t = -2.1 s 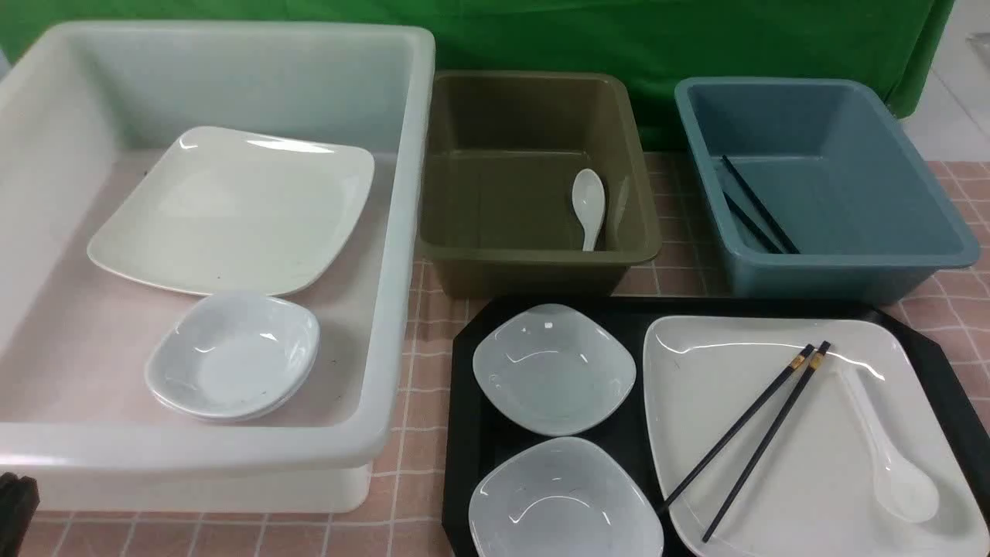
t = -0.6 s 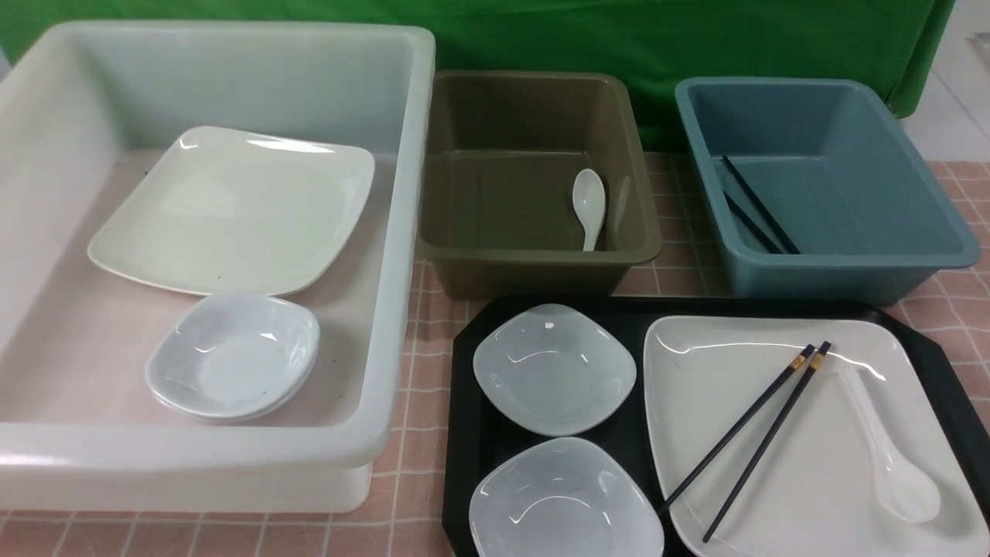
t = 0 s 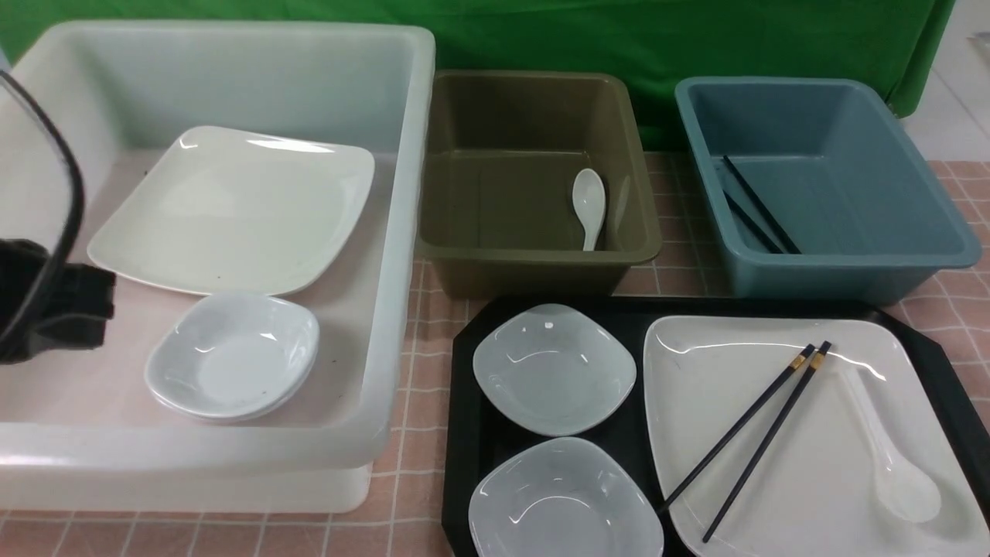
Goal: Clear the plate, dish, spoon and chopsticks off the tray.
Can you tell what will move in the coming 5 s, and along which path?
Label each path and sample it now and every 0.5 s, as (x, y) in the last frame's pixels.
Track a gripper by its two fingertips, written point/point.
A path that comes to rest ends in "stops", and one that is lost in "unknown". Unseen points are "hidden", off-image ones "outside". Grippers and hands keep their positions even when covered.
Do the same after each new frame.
white soup spoon: (893, 455) (893, 455) (893, 455) (893, 455) (889, 419) (767, 201) (578, 133) hidden hidden hidden hidden
black chopstick with gold band: (736, 429) (736, 429) (736, 429) (736, 429) (736, 429) (736, 429) (736, 429) (736, 429) (736, 429) (754, 437) (799, 458)
black chopstick with gold band: (766, 442) (766, 442) (766, 442) (766, 442) (766, 442) (766, 442) (766, 442) (766, 442) (766, 442) (775, 447) (805, 459)
robot's left gripper: (63, 315)/(66, 315) (417, 342)/(417, 342) (661, 392)/(662, 393) (705, 343)/(706, 344) (689, 336)/(690, 337) (461, 102)/(462, 103) (401, 93)/(403, 94) (428, 158)/(430, 158) (587, 285)/(588, 286) (573, 278)/(575, 279) (572, 277)/(573, 278)
robot's right gripper: outside (974, 335)/(978, 334) (872, 353)/(931, 345) (849, 394)/(890, 386) (884, 392)/(896, 389) (760, 99)/(771, 99) (587, 87)/(599, 88) (667, 93)/(692, 92) (836, 261)/(889, 261) (763, 328)/(827, 338) (788, 352)/(806, 355)

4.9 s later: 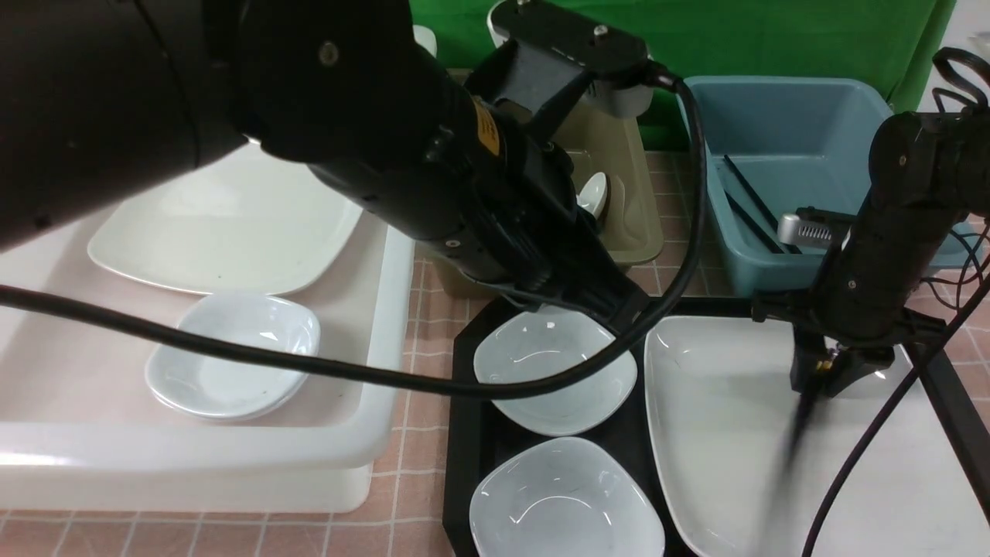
black chopstick with gold band: (789, 455) (836, 426) (857, 240) (825, 136) (797, 187) (784, 204) stops
black chopstick with gold band: (795, 456) (842, 426) (863, 240) (830, 136) (802, 185) (792, 203) stops
small white dish: (566, 512) (566, 512) (566, 512) (566, 512) (566, 512) (566, 512) (566, 512) (566, 512) (542, 428) (502, 288) (345, 133)
robot's left gripper: (572, 277)/(573, 278) (576, 270)/(578, 271) outside (674, 132)/(676, 133) (638, 179)/(639, 180) (503, 370)/(504, 371) (515, 427)/(543, 459) (504, 447)/(543, 496) (529, 494)/(542, 507) (541, 435)/(543, 437) (296, 102)/(298, 102)
robot's right gripper: (778, 347)/(813, 352) (788, 349)/(809, 351) (889, 18)/(912, 22) (869, 6)/(889, 11) (840, 60)/(884, 70) (938, 59)/(942, 59) (904, 300)/(908, 298) (938, 301)/(941, 299) (936, 290)/(939, 287) (941, 287)/(944, 283) (847, 2)/outside

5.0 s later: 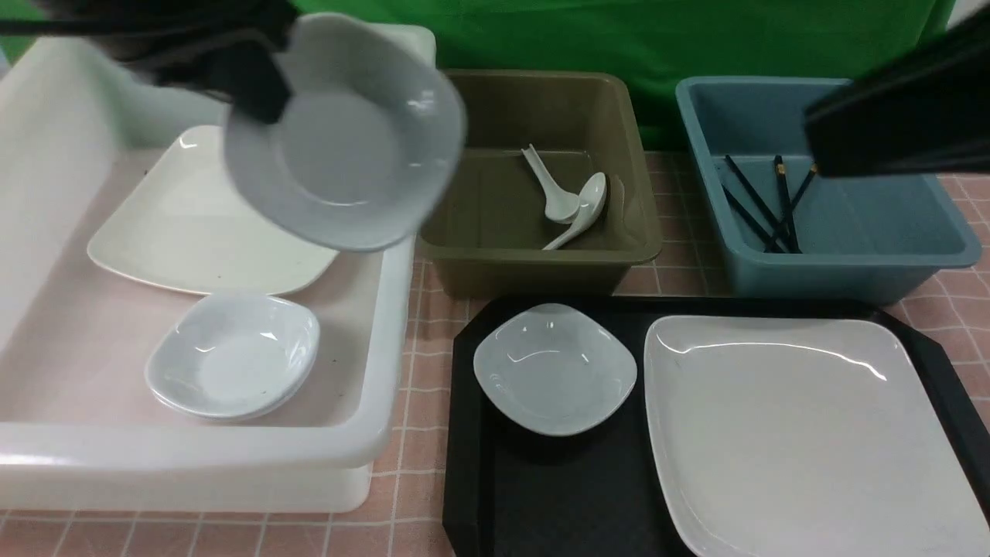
small white dish: (345, 133) (201, 304) (217, 334) (234, 351) stops
small white dish: (554, 368) (554, 368) (554, 368) (554, 368) (554, 368) (519, 299) (460, 185) (381, 129) (221, 309) (229, 340) (230, 347)
robot's left gripper: (296, 102)/(298, 102) (137, 281)/(140, 281) (112, 275)/(160, 278) (404, 179)/(406, 180) (583, 366)/(613, 416) (565, 389)/(590, 428) (602, 371)/(606, 375) (347, 46)/(350, 47) (257, 274)/(260, 275) (246, 263)/(304, 279) (628, 187)/(629, 188)
robot's right gripper: (847, 2)/outside (443, 17)/(446, 14) (468, 39)/(471, 36) (949, 33)/(954, 30) outside outside outside outside outside outside outside

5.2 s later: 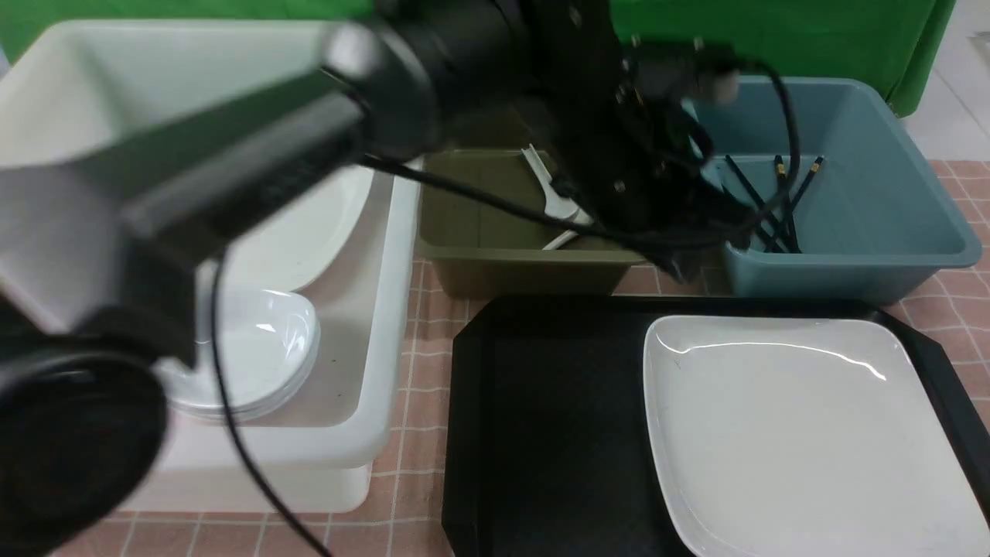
white square plate: (807, 439) (807, 439) (809, 446) (788, 428) (752, 390) (736, 342) (603, 129) (281, 35) (183, 107) (200, 157) (232, 187)
robot's left gripper: (679, 252)/(685, 253) (637, 336)/(689, 354) (652, 353)/(689, 364) (667, 341)/(680, 344) (686, 223)/(688, 224) (679, 166)/(682, 168) outside outside (0, 12)/(3, 9) (55, 138)/(57, 135) (85, 203)/(101, 186)

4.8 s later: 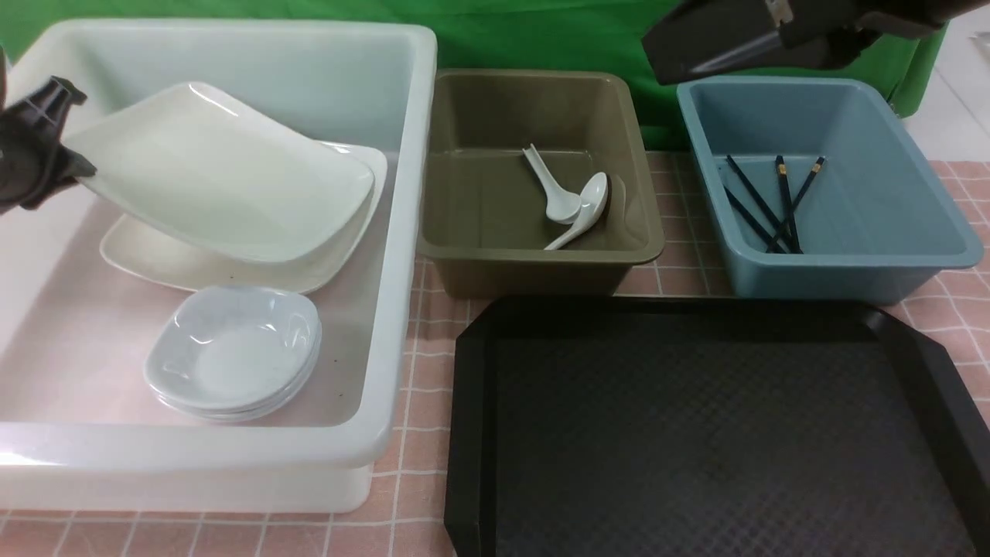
white square plate: (220, 175) (251, 204) stops
robot's left gripper: (75, 163)/(79, 158) (86, 233)/(119, 198) (113, 84)/(119, 80) outside (248, 378)/(248, 378) (172, 430)/(173, 432) (167, 423)/(168, 425) (76, 395)/(78, 396) outside stops

